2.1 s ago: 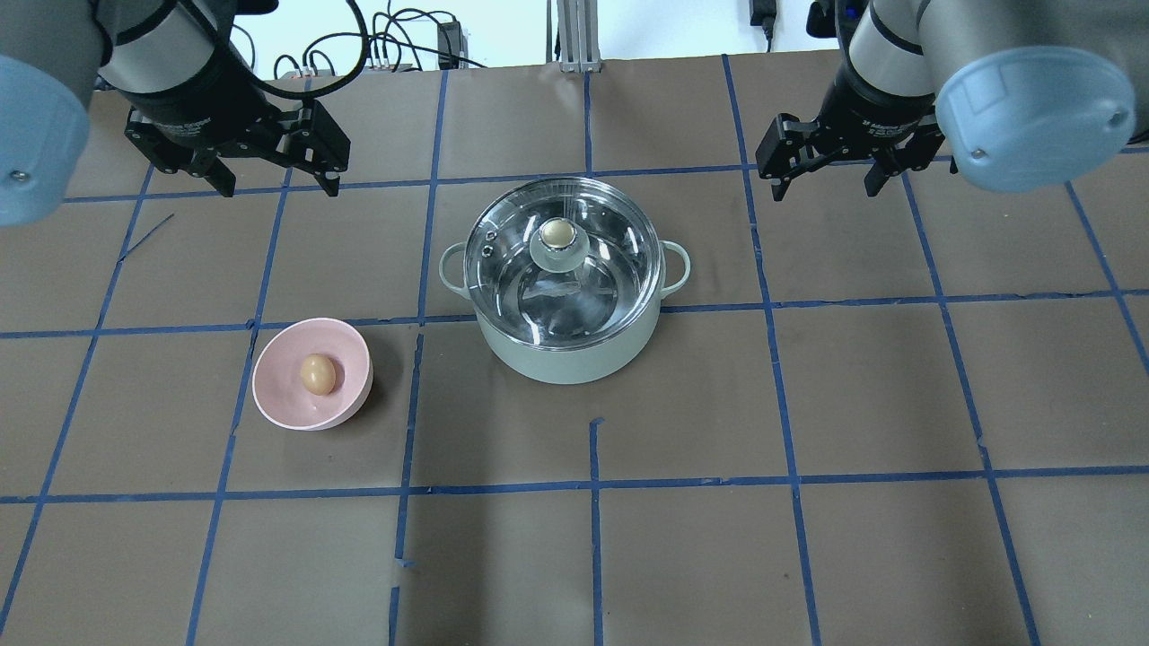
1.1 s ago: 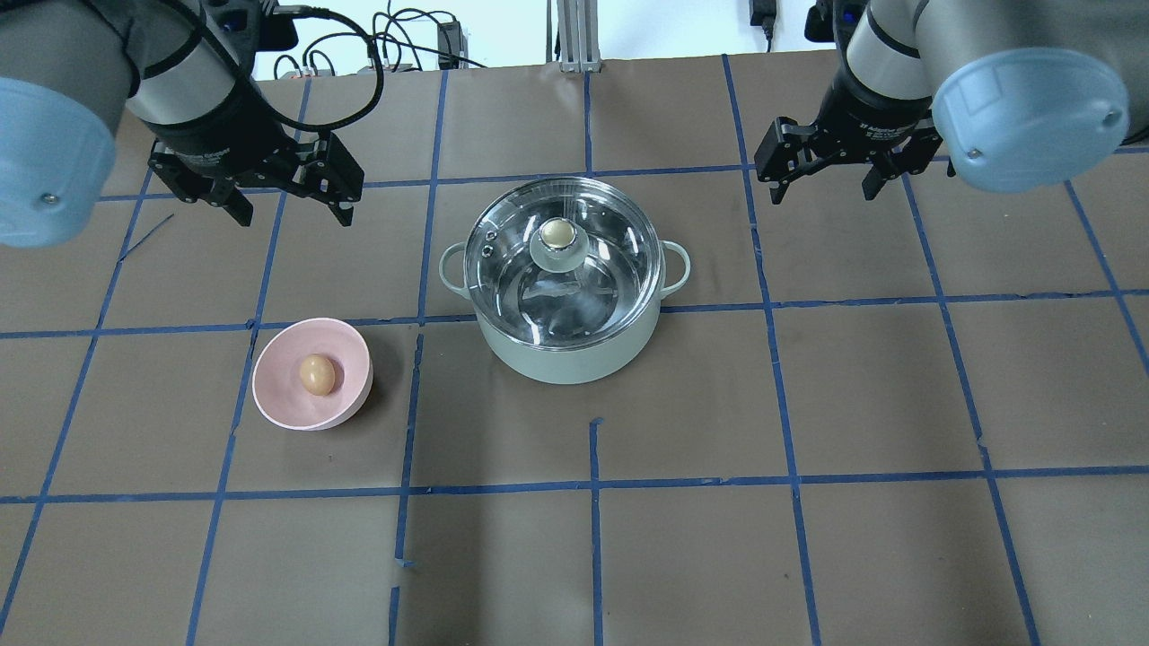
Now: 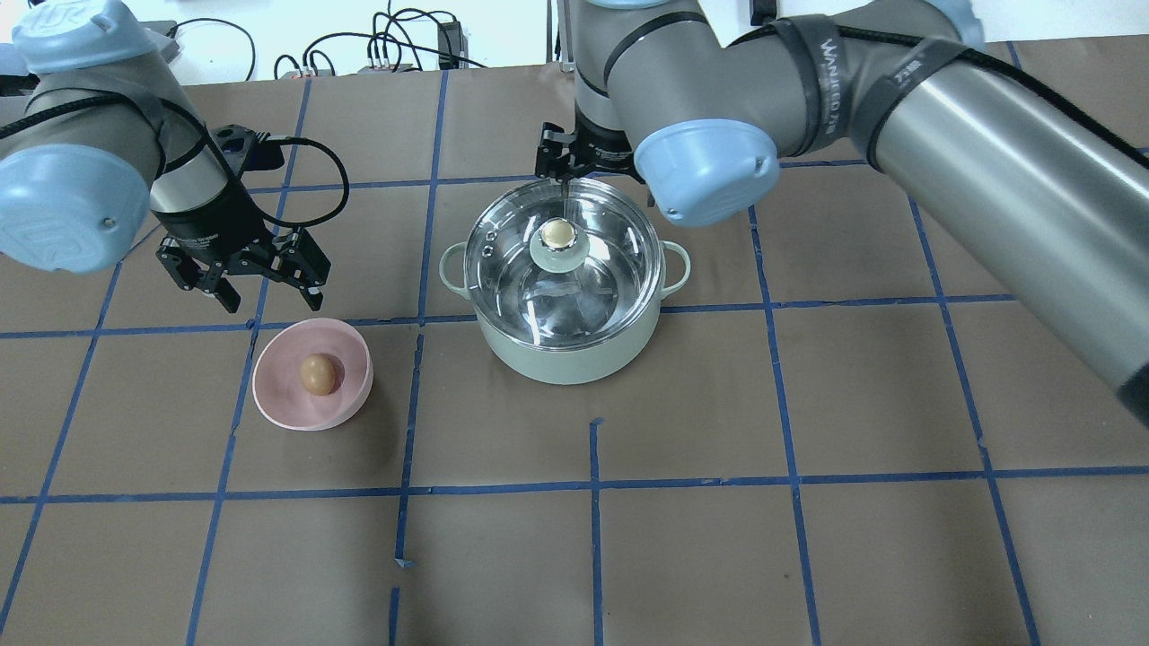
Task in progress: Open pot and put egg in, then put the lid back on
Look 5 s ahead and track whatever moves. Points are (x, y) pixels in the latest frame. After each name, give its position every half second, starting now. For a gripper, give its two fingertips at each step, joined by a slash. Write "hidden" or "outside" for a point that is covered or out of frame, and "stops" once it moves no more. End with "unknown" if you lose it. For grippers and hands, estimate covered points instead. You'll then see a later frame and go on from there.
glass pot lid: (562, 262) (562, 262) (562, 262) (563, 262) (565, 262) (566, 261) (564, 251) (605, 221) (692, 180) (759, 155) (779, 151)
robot's left gripper: (241, 308)/(317, 304) (258, 345)/(328, 340) (276, 374)/(339, 368) (283, 376)/(345, 371) (281, 367)/(343, 363) (282, 358)/(343, 355) (287, 365)/(347, 362) (295, 371)/(348, 368) (298, 373)/(349, 371) (311, 374)/(342, 373) (311, 373)/(342, 372)
robot's right gripper: (574, 191)/(651, 199) (531, 213)/(605, 220) (536, 231)/(602, 238) (541, 235)/(593, 241) (544, 237)/(588, 241) (546, 237)/(585, 241) (545, 221)/(585, 225) (581, 192)/(622, 196) (672, 143)/(717, 149) (751, 113)/(797, 121) (771, 111)/(818, 119)

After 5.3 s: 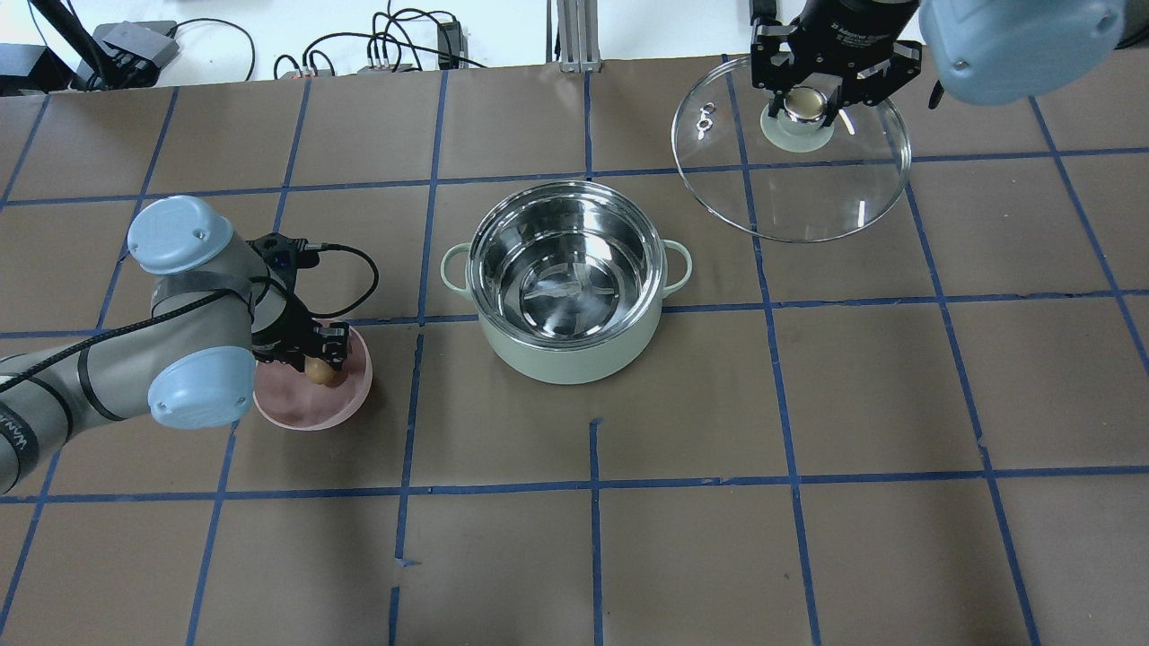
glass pot lid: (792, 149) (795, 149) (796, 153) (802, 153) (802, 153) (800, 153) (778, 154) (676, 174) (618, 204) (576, 231) (566, 244)
brown egg: (323, 368) (325, 312) (389, 263) (548, 253) (559, 257) (550, 264) (519, 267) stops
robot's left gripper: (307, 366)/(338, 364) (307, 316)/(340, 313) (397, 254)/(434, 249) (528, 248)/(562, 245) (539, 253)/(580, 253) (458, 229)/(533, 228) (331, 237)/(422, 233) (285, 215)/(377, 210) (275, 217)/(368, 214) (253, 218)/(349, 218) (244, 225)/(343, 225)
robot's right gripper: (776, 109)/(823, 117) (779, 109)/(827, 117) (778, 114)/(825, 122) (784, 113)/(832, 120) (785, 113)/(833, 120) (783, 114)/(830, 121) (762, 116)/(809, 122) (661, 136)/(705, 143) (581, 181)/(623, 191) (547, 210)/(586, 222) (546, 217)/(585, 228)

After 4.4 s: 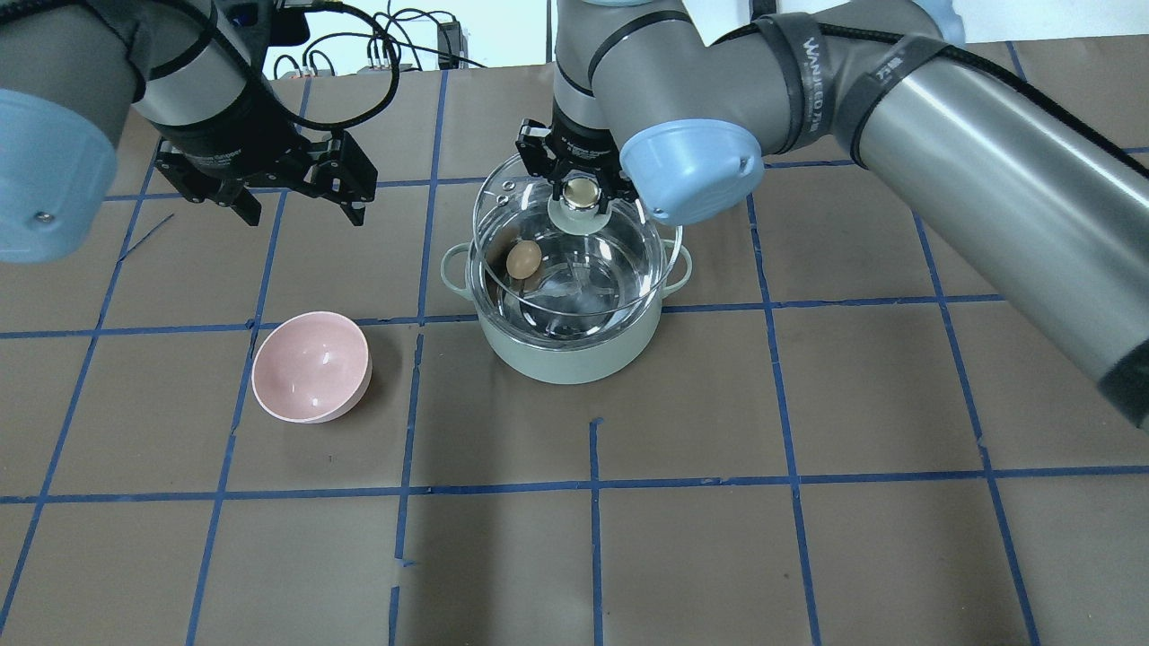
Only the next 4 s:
glass pot lid: (578, 228) (568, 241) (562, 250) (563, 253) (564, 256) stops
robot's right gripper: (550, 206)/(589, 218) (546, 215)/(585, 227) (546, 220)/(585, 231) (546, 222)/(585, 233) (546, 226)/(585, 237) (546, 224)/(585, 236) (542, 219)/(591, 232) (621, 145)/(683, 160) (749, 105)/(835, 123)

